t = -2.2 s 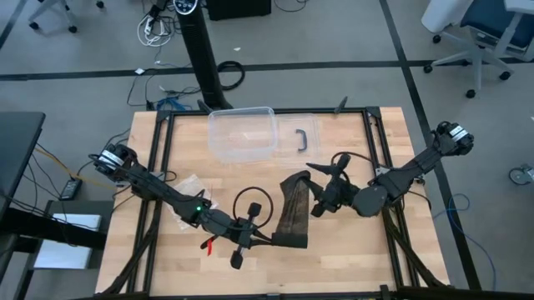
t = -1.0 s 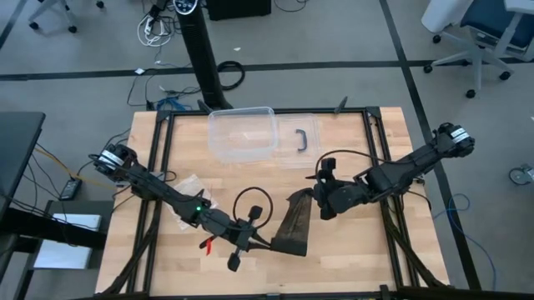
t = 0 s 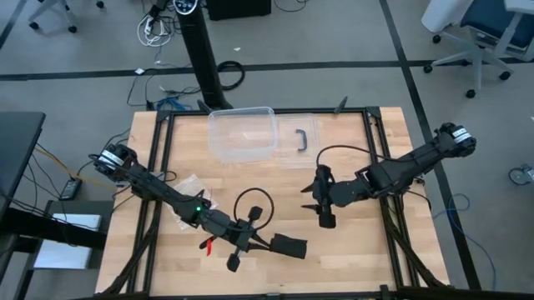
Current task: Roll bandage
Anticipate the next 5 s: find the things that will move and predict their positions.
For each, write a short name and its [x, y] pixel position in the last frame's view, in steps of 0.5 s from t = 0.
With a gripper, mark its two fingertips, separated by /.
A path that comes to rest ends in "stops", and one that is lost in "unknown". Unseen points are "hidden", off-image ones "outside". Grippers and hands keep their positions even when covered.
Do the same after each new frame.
dark bandage: [289, 246] [290, 245] [292, 239] [295, 232] [297, 228] [297, 227] [299, 223] [299, 224] [297, 223] [294, 219] [290, 224]
robot's left gripper: [271, 250]/[271, 250] [272, 248]/[272, 248] [278, 236]/[278, 236] [279, 236]/[279, 236] [279, 235]/[279, 235] [281, 231]/[281, 231] [282, 224]/[282, 224] [282, 214]/[282, 214] [281, 217]/[281, 217] [279, 227]/[279, 227] [276, 235]/[276, 235]
robot's right gripper: [302, 205]/[302, 192] [316, 217]/[316, 203] [317, 235]/[318, 219] [304, 231]/[304, 221] [306, 227]/[306, 222] [303, 228]/[304, 220] [307, 237]/[307, 237] [307, 250]/[307, 250] [305, 238]/[305, 238] [301, 212]/[301, 211] [301, 220]/[302, 212]

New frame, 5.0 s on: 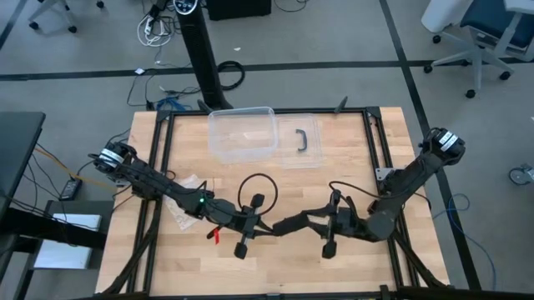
dark bandage: [290, 224] [294, 229] [294, 230] [294, 231] [294, 227] [298, 221] [301, 214] [298, 214] [295, 216] [284, 222] [275, 223]
robot's left gripper: [276, 235]/[276, 235] [276, 234]/[276, 234] [276, 236]/[276, 236] [276, 237]/[276, 237] [278, 231]/[278, 231] [280, 225]/[280, 225] [282, 213]/[282, 213] [282, 217]/[282, 217] [282, 217]/[282, 217] [281, 217]/[281, 217] [272, 226]/[272, 226]
robot's right gripper: [301, 220]/[302, 212] [312, 226]/[313, 212] [320, 233]/[320, 220] [315, 236]/[312, 224] [314, 232]/[311, 224] [311, 227]/[310, 223] [311, 232]/[311, 232] [305, 222]/[305, 222] [305, 226]/[305, 224] [310, 235]/[309, 225] [311, 232]/[311, 221]

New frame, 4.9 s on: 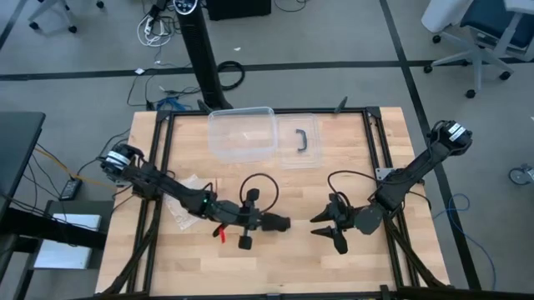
dark bandage: [275, 223] [275, 223] [276, 223] [278, 223] [279, 223] [282, 224] [282, 224] [281, 223] [283, 224] [287, 221] [290, 200]
robot's left gripper: [274, 223]/[274, 223] [261, 241]/[261, 241] [263, 232]/[264, 238] [260, 227]/[261, 233] [265, 225]/[265, 231] [267, 225]/[268, 231] [268, 227]/[269, 233] [270, 225]/[271, 231] [272, 231]/[272, 231] [274, 230]/[274, 230] [277, 207]/[277, 207]
robot's right gripper: [311, 232]/[311, 222] [304, 236]/[304, 226] [304, 237]/[303, 227] [304, 238]/[304, 228] [304, 238]/[304, 228] [305, 234]/[305, 225] [300, 229]/[301, 227] [295, 228]/[295, 228] [296, 234]/[296, 232] [314, 240]/[312, 230] [310, 214]/[312, 204]

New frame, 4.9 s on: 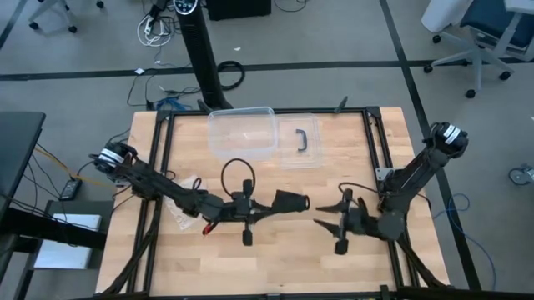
dark bandage: [290, 202] [290, 196] [290, 201] [290, 204] [291, 212] [291, 215] [287, 231] [279, 259] [288, 227] stops
robot's left gripper: [277, 210]/[277, 210] [279, 206]/[279, 206] [279, 210]/[279, 210] [278, 211]/[278, 211] [275, 220]/[275, 220] [273, 220]/[273, 220] [267, 243]/[267, 243] [262, 258]/[262, 258] [271, 234]/[271, 234] stops
robot's right gripper: [314, 220]/[315, 209] [300, 209]/[303, 200] [300, 203]/[300, 202] [304, 211]/[304, 211] [312, 207]/[312, 207] [313, 224]/[313, 224] [313, 222]/[313, 216] [306, 229]/[305, 216] [306, 233]/[306, 215] [299, 232]/[299, 214] [301, 233]/[300, 215]

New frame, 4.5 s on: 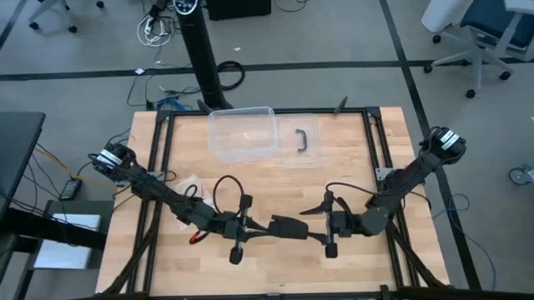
dark bandage: [288, 227] [288, 226] [288, 225] [288, 224] [289, 222] [288, 221] [287, 224] [287, 225] [290, 208] stops
robot's left gripper: [271, 233]/[271, 233] [272, 232]/[272, 232] [272, 231]/[272, 231] [272, 231]/[272, 231] [272, 229]/[272, 229] [271, 231]/[271, 231] [270, 229]/[270, 229] [269, 231]/[269, 231] [273, 210]/[273, 210] [275, 210]/[275, 210] [276, 220]/[276, 220]
robot's right gripper: [299, 232]/[299, 214] [301, 233]/[300, 215] [302, 232]/[301, 214] [296, 227]/[295, 212] [295, 224]/[294, 208] [292, 212]/[292, 211] [296, 220]/[296, 220] [296, 218]/[296, 218] [298, 229]/[298, 229] [293, 216]/[293, 216] [290, 211]/[290, 209]

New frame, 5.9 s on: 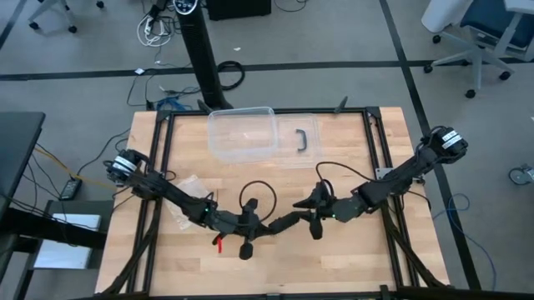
dark bandage: [285, 223] [289, 220] [278, 223] [276, 215] [282, 232] [282, 222] stops
robot's left gripper: [274, 233]/[274, 233] [277, 231]/[277, 231] [267, 233]/[267, 233] [267, 226]/[267, 226] [272, 240]/[272, 240] [271, 226]/[271, 226] [271, 224]/[271, 224] [271, 226]/[271, 227] [270, 230]/[270, 237] [267, 220]/[268, 227] [264, 218]/[264, 222]
robot's right gripper: [292, 213]/[294, 206] [301, 230]/[300, 220] [304, 218]/[306, 208] [288, 205]/[289, 199] [294, 211]/[295, 207] [288, 208]/[288, 204] [285, 212]/[285, 212] [287, 218]/[287, 218] [289, 219]/[289, 219] [286, 214]/[287, 209] [290, 215]/[290, 211]

